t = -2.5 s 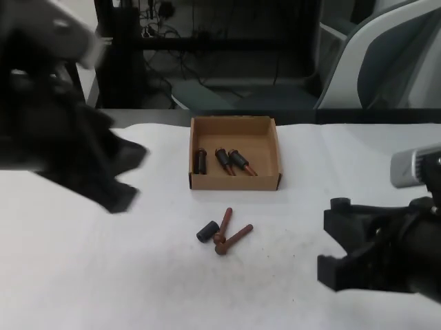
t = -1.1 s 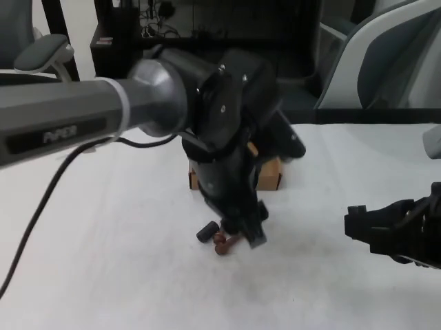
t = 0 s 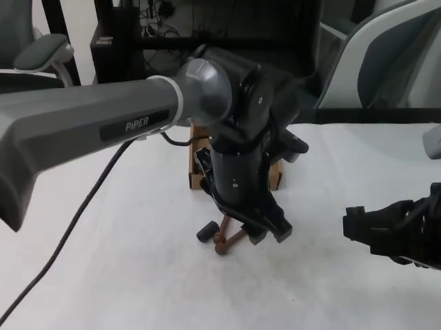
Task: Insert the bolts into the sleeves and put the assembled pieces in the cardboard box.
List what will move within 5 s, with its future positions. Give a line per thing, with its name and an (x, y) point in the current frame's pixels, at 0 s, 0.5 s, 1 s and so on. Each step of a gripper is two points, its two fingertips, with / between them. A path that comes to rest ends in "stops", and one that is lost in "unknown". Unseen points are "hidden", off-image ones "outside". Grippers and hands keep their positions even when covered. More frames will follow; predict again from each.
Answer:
rust-brown bolt: (234, 240) (234, 240) (234, 240) (234, 240) (234, 240) (234, 240) (234, 240) (232, 241) (228, 243) (221, 247) (220, 262)
rust-brown bolt: (223, 226) (223, 226) (223, 226) (223, 226) (223, 226) (223, 226) (217, 224) (210, 222) (210, 222) hidden hidden
black sleeve: (356, 222) (355, 219) (354, 218) (354, 218) (354, 218) (354, 218) (353, 216) (353, 213) stops
black sleeve: (207, 232) (207, 232) (207, 232) (207, 232) (207, 232) (207, 231) (201, 227) (194, 222) (194, 222) (194, 222) hidden
robot's left gripper: (232, 208)/(263, 239) (230, 215)/(266, 240) (239, 217)/(265, 243) (229, 228)/(252, 255) (234, 224)/(257, 251) (239, 233)/(258, 256) (228, 227)/(247, 250) (228, 232)/(242, 249) (231, 241)/(235, 246) (215, 250)/(218, 256) (232, 251)/(231, 257)
robot's right gripper: (353, 225)/(367, 222) (353, 223)/(366, 220) (352, 220)/(365, 218) (351, 221)/(365, 218) (351, 221)/(365, 218) (351, 221)/(365, 218) (351, 217)/(364, 215) (350, 214)/(363, 211) stops

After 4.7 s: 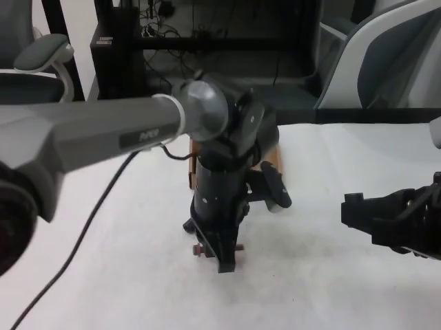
rust-brown bolt: (218, 249) (222, 272) (218, 296) (234, 280) stops
black sleeve: (354, 210) (353, 209) (352, 209) (352, 209) (351, 210) (350, 210) (349, 200) (348, 182) (349, 187) stops
robot's left gripper: (215, 247)/(217, 253) (225, 265)/(221, 270) (222, 288)/(215, 291) (243, 272)/(230, 280) (251, 256)/(227, 282) (259, 232)/(258, 267) (211, 233)/(253, 231) (220, 257)/(257, 239) (231, 287)/(260, 266) (221, 288)/(248, 269) (222, 286)/(247, 266)
robot's right gripper: (351, 212)/(364, 209) (351, 213)/(364, 207) (352, 214)/(364, 206) (352, 214)/(364, 206) (351, 214)/(364, 206) (350, 213)/(363, 209) (346, 214)/(358, 211) (346, 184)/(358, 181) (347, 191)/(360, 188) stops

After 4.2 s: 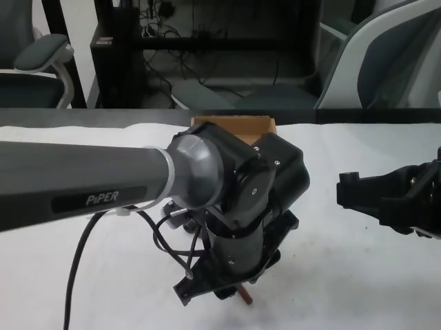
rust-brown bolt: (234, 280) (234, 280) (234, 280) (234, 280) (208, 246) (196, 215) (196, 144) (186, 120) (172, 111) (201, 104) (200, 98)
black sleeve: (349, 189) (349, 188) (348, 187) (348, 186) (349, 187) (348, 188) (274, 186) (234, 186) (208, 188) (204, 194) (212, 175)
robot's left gripper: (232, 291)/(260, 271) (215, 289)/(242, 270) (221, 286)/(247, 267) (229, 279)/(235, 274) (204, 252)/(211, 249) (180, 201)/(189, 199) (203, 128)/(211, 127) (150, 90)/(153, 88) (174, 94)/(177, 95) (201, 89)/(205, 90) (201, 83)/(204, 85)
robot's right gripper: (347, 191)/(360, 188) (347, 191)/(360, 188) (347, 190)/(359, 187) (346, 188)/(359, 185) (347, 189)/(360, 186) (348, 191)/(360, 188) (279, 187)/(288, 184) (218, 184)/(223, 180) (205, 193)/(209, 188) (201, 199)/(205, 193) (207, 179)/(213, 176)

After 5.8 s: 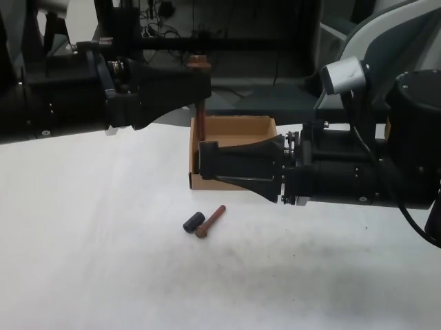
rust-brown bolt: (200, 98) (206, 100) (211, 104) (211, 116) (206, 123) (204, 126) (204, 138) (203, 148) (209, 157) (225, 148) (252, 144)
black sleeve: (208, 159) (210, 158) (211, 158) (210, 161) (207, 162) (206, 150) (205, 147) (203, 143) (210, 146) (226, 138) (252, 136)
robot's left gripper: (201, 82)/(204, 84) (214, 87)/(217, 89) (210, 96)/(215, 97) (208, 104)/(213, 105) (200, 112)/(206, 114) (200, 116)/(206, 117) (182, 113)/(215, 119) (187, 86)/(221, 86) (188, 87)/(220, 86) (110, 103)/(150, 124) (3, 206)/(61, 227)
robot's right gripper: (205, 162)/(210, 160) (205, 162)/(209, 160) (206, 157)/(211, 154) (205, 160)/(210, 157) (204, 161)/(210, 159) (200, 150)/(206, 147) (198, 151)/(203, 147) (198, 140)/(203, 136) (200, 150)/(207, 146) (218, 139)/(226, 136) (255, 144)/(270, 139)

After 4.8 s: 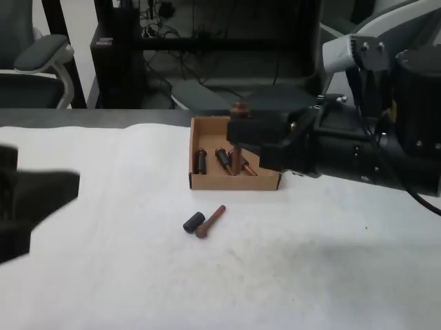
rust-brown bolt: (238, 139) (273, 153) (234, 133) (225, 146) (217, 159) (219, 162) stops
black sleeve: (238, 129) (272, 146) (232, 125) (224, 140) (216, 155) (218, 158) stops
assembled bolt and sleeve: (225, 162) (225, 162) (225, 162) (229, 162) (233, 163) stops
robot's left gripper: (7, 156)/(66, 181) (3, 228)/(60, 247) (8, 230)/(63, 249) (10, 224)/(64, 242) (10, 224)/(64, 242) (10, 224)/(64, 242) outside/(52, 241) (1, 218)/(52, 252) (7, 203)/(57, 237) (8, 175)/(60, 201) (8, 175)/(60, 201)
robot's right gripper: (233, 130)/(245, 127) (266, 145)/(280, 142) (228, 122)/(240, 120) (221, 143)/(232, 141) (222, 157)/(247, 149) (222, 157)/(258, 146) (217, 127)/(257, 115) (272, 180)/(322, 164) (346, 235)/(397, 215) (312, 269)/(349, 230) (254, 253)/(270, 213)

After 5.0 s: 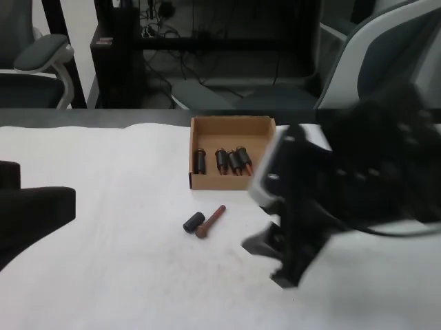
rust-brown bolt: (210, 222) (210, 222) (210, 222) (210, 222) (210, 222) (210, 222) (210, 222) (210, 222) (210, 222) hidden (220, 197)
robot's left gripper: (8, 175)/(60, 201) (8, 168)/(60, 204) outside/(43, 202) outside/(37, 198) outside/(34, 195) outside/(33, 196) outside/(33, 196) outside/(17, 188) outside/(17, 189) outside/(10, 191) outside/(18, 193)
robot's right gripper: (254, 253)/(270, 213) (220, 232)/(213, 193) (233, 236)/(216, 210) (232, 229)/(215, 204) (215, 239)/(198, 214) (209, 240)/(193, 215) (216, 239)/(200, 214) (212, 236)/(203, 222) (210, 237)/(202, 224) (206, 232)/(203, 225) (212, 209)/(211, 202)

